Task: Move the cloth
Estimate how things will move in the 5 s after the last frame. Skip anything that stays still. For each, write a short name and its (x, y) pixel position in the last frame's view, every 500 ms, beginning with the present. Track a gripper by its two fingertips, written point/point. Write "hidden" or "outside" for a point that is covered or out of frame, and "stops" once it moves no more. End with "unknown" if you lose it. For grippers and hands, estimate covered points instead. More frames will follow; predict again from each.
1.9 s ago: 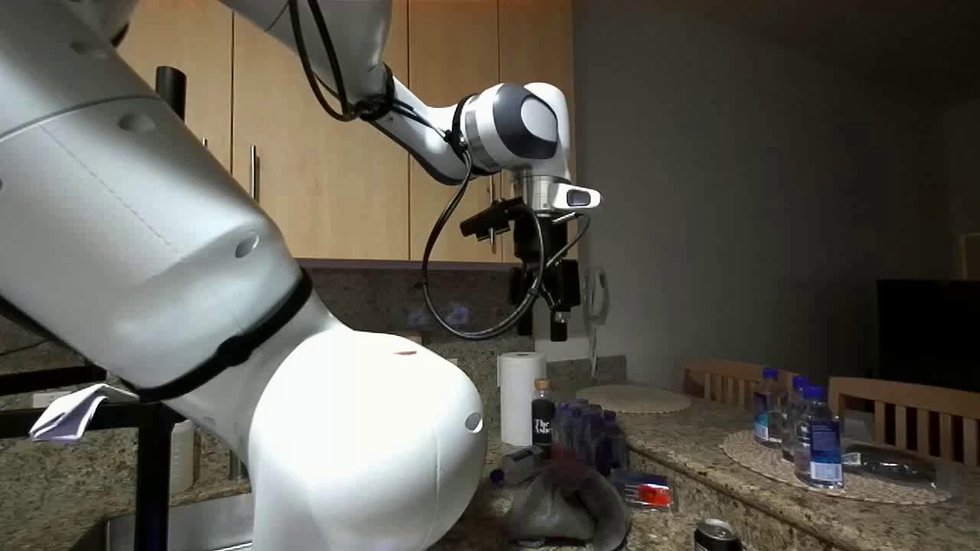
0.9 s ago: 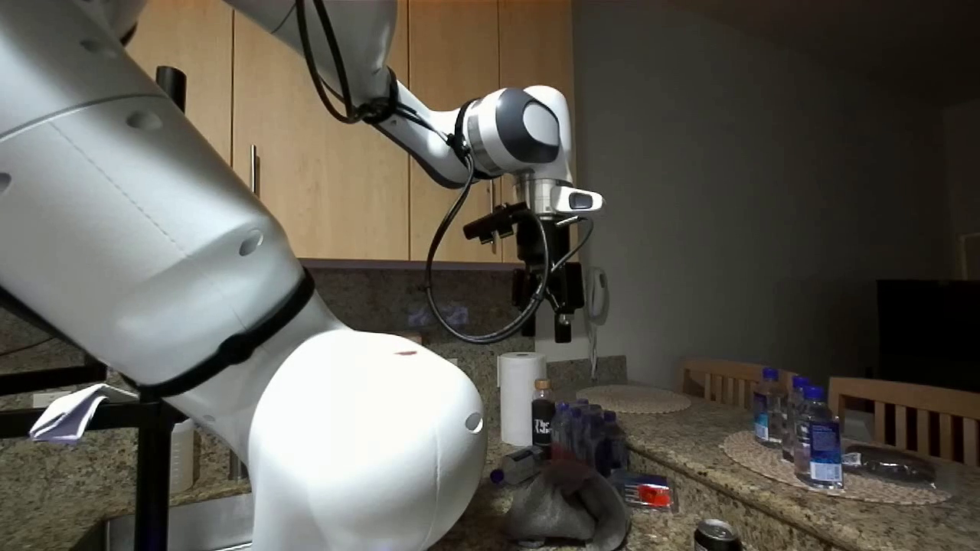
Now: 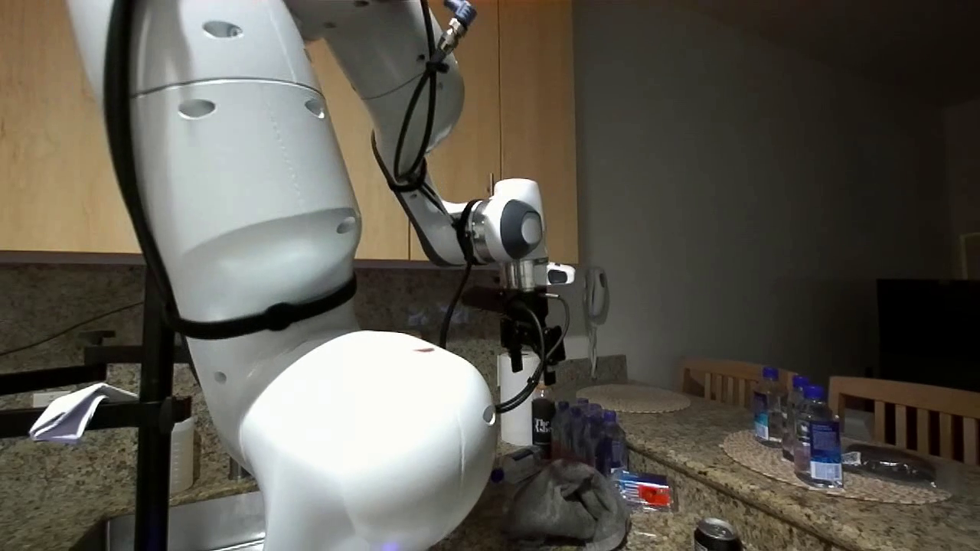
gripper: (549, 384)/(519, 372) (539, 403)/(510, 392) (540, 402)/(511, 391) (552, 400)/(522, 391) (570, 426)/(538, 415) (568, 465)/(539, 452) (577, 481)/(554, 465) (570, 494)/(556, 483) (561, 492)/(557, 489) (559, 488)/(556, 486) (561, 469)/(558, 468)

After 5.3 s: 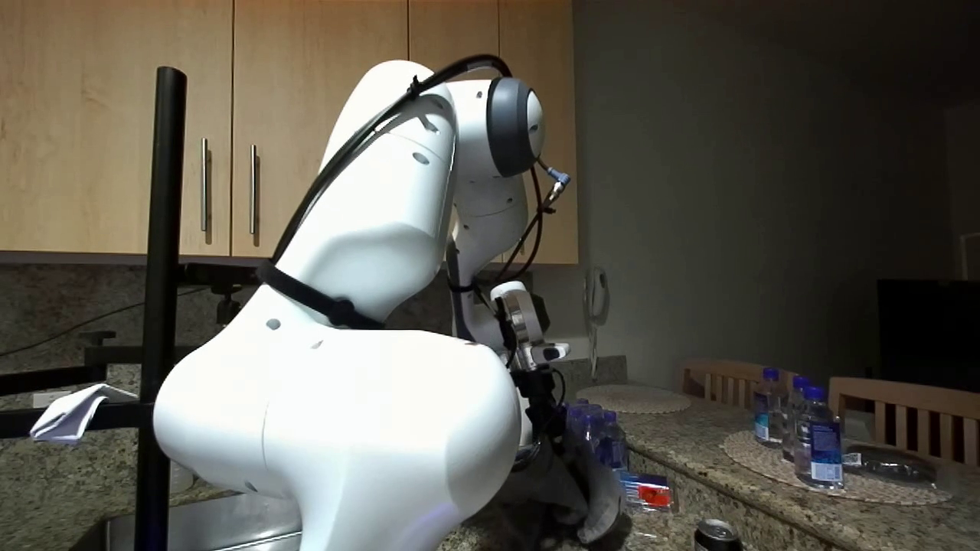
gray cloth: (563, 491) (564, 466) (567, 446) (570, 433) (582, 422) (605, 413) (627, 407) (648, 401) (666, 397) (669, 401) (694, 404)
gripper: (560, 454)/(558, 453) (561, 428)/(558, 428) (565, 403)/(562, 403) (575, 388)/(572, 388) (587, 375)/(584, 375) (612, 361)/(608, 361) (634, 354)/(629, 354) (657, 351)/(652, 351) (666, 349)/(661, 349) (669, 353)/(664, 354) (693, 354)/(687, 354)

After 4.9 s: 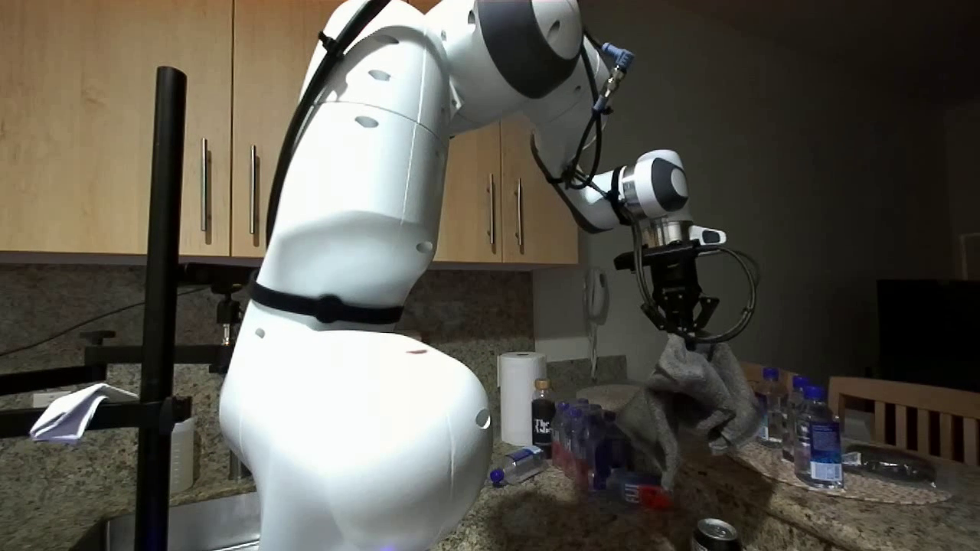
gray cloth: (691, 403) (716, 414) (724, 444) (716, 470) (712, 488) (722, 505) (734, 521) (746, 531) (748, 536) (738, 541) (733, 542)
gripper: (688, 354)/(683, 354) (716, 361)/(709, 361) (722, 386)/(715, 386) (714, 415)/(708, 414) (708, 429)/(702, 428) (711, 451)/(704, 450) (728, 471)/(721, 470) (745, 487)/(737, 486) (761, 501)/(740, 497) (778, 497)/(724, 489) (781, 473)/(715, 465)

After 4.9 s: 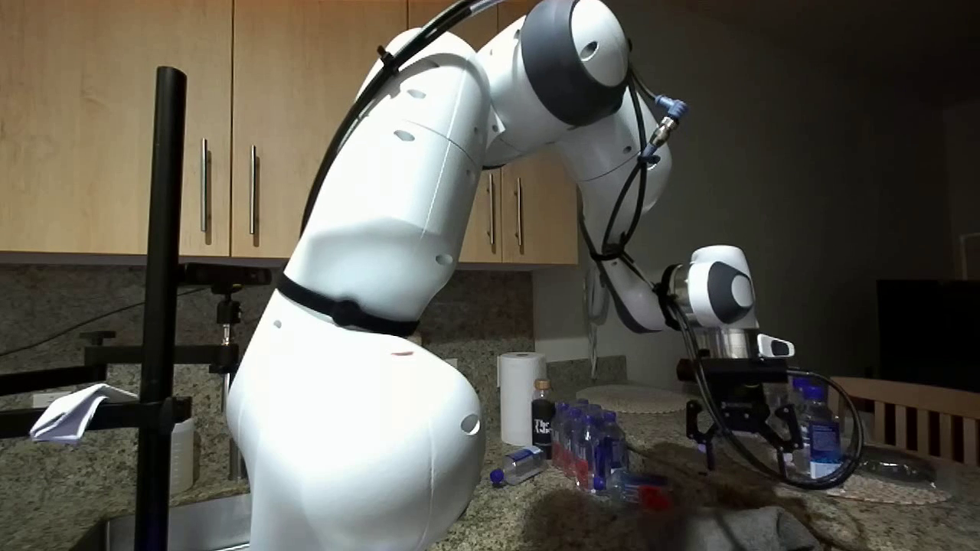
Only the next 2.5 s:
gripper: (782, 478)/(716, 470) (776, 443)/(708, 437) (748, 427)/(682, 418) (693, 420)/(639, 408) (675, 411)/(625, 400) (669, 405)/(617, 396)

